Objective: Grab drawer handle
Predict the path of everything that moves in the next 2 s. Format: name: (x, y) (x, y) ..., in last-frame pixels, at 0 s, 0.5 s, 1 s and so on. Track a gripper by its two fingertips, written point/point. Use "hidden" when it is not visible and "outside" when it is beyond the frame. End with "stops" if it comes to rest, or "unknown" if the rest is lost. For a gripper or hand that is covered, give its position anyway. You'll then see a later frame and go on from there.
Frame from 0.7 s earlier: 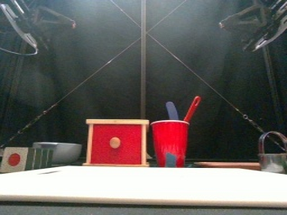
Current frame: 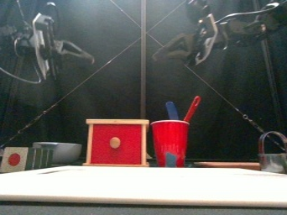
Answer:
robot's left gripper: (89, 62)/(89, 62) (81, 102)/(81, 102) (84, 112)/(86, 108) (93, 136)/(108, 113) (107, 147)/(122, 125)
robot's right gripper: (156, 53)/(156, 53) (108, 89)/(108, 89) (103, 113)/(103, 113) (102, 118)/(102, 118) (102, 119)/(102, 119)

